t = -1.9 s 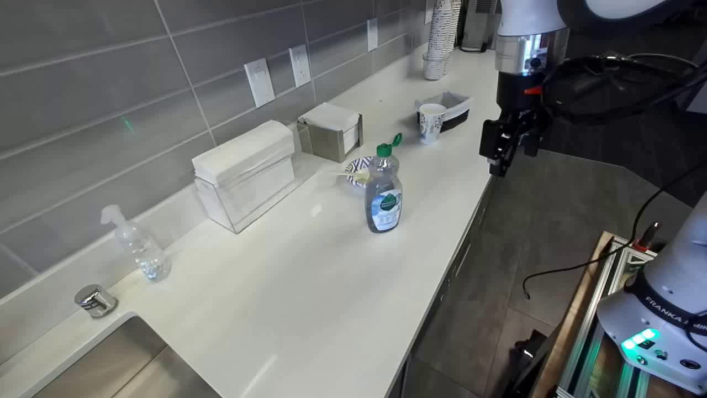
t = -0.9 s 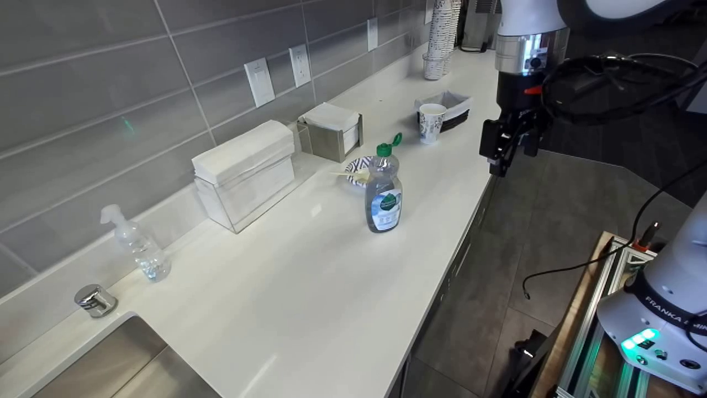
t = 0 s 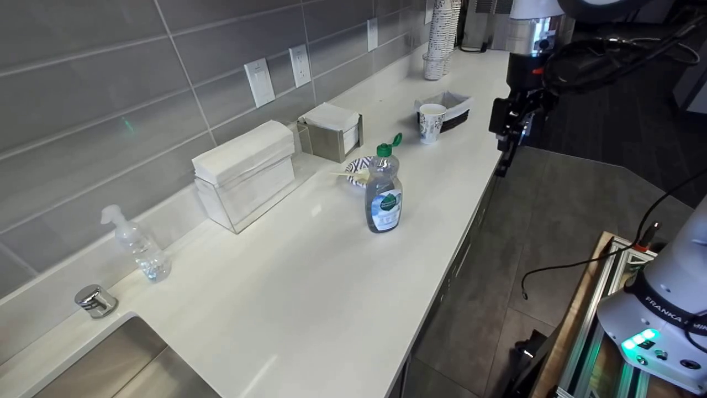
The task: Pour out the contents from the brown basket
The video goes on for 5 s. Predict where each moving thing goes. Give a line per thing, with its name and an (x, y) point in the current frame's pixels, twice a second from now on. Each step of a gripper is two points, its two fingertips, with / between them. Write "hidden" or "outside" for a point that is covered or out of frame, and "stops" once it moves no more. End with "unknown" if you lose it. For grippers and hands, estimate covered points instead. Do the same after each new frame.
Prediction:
gripper: (535, 132)/(505, 149) (532, 95)/(511, 106) (497, 79)/(479, 90) (481, 83)/(465, 93) (479, 80)/(462, 91) (469, 78)/(451, 89) (461, 72)/(442, 79) (456, 80)/(433, 83) (453, 80)/(430, 82) (439, 91)/(418, 94) (436, 96)/(418, 100)

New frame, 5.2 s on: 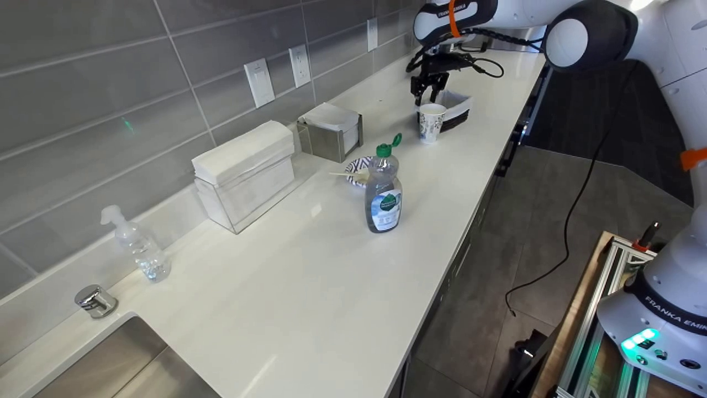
brown basket with white liner: (443, 112) (443, 112) (443, 112) (443, 110) (444, 106) (435, 93) (419, 75) (412, 62) (412, 52) (413, 43) (416, 33)
gripper: (433, 101)/(419, 105) (429, 105)/(419, 108) (427, 108)/(422, 110) (427, 108)/(423, 109) (428, 99)/(425, 100) (420, 83)/(417, 82) (412, 60)/(410, 58) (411, 44)/(411, 41) (416, 36)/(417, 33) (425, 26)/(428, 22) (434, 15)/(438, 11)

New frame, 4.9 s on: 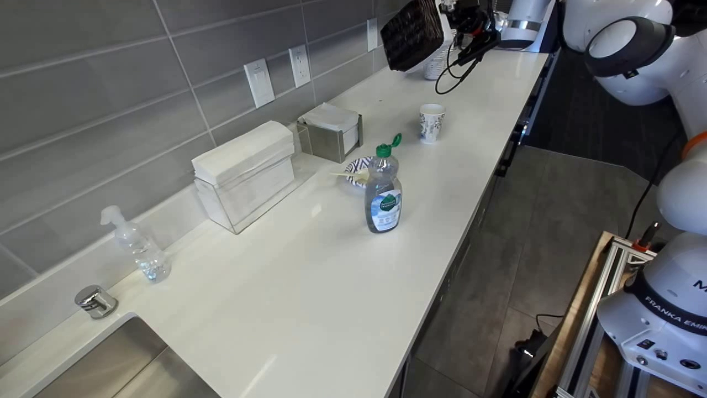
brown basket with white liner: (415, 33) (417, 31) (419, 24) (422, 23) (427, 20) (430, 17) (440, 8) (424, 11) (404, 15) (402, 20) (410, 16)
gripper: (434, 15)/(438, 11) (435, 13)/(439, 9) (439, 5)/(443, 1) (440, 2)/outside outside outside outside outside outside (407, 16)/(407, 14) (410, 9)/(409, 8)

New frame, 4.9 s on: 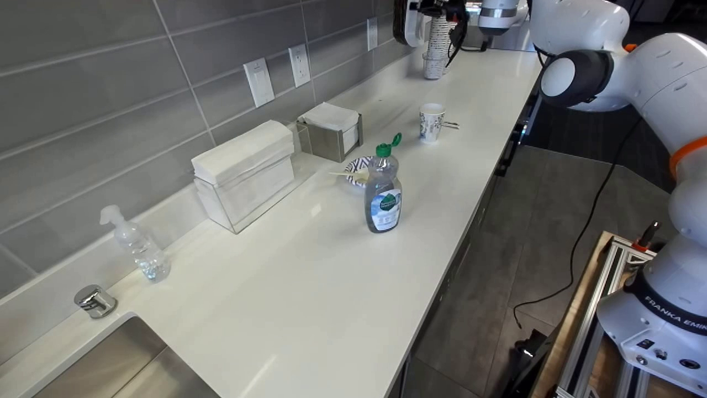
brown basket with white liner: (409, 15) (415, 17) (423, 16) (422, 22) (424, 42) (429, 55) (439, 69) (448, 85) (451, 98) (446, 98) (436, 95)
gripper: (410, 10)/(409, 8) (409, 15)/(406, 15) (414, 14)/(410, 15) (410, 20)/(407, 20) (408, 39)/(405, 39) (419, 46)/(416, 46) (427, 63)/(425, 64) (436, 81)/(433, 81) (440, 93)/(438, 94) (438, 95)/(436, 96) (428, 92)/(426, 94)

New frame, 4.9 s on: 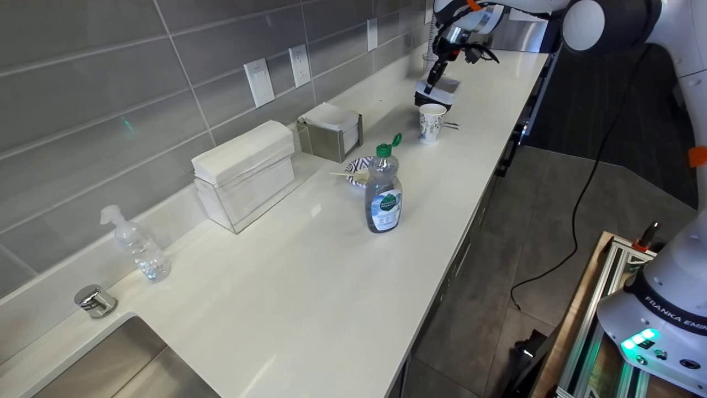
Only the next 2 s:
brown basket with white liner: (437, 94) (428, 102) (425, 107) stops
gripper: (429, 92)/(428, 93) (421, 99)/(420, 101) (421, 100)/(419, 102) (433, 87)/(426, 90) (463, 76)/(448, 81)

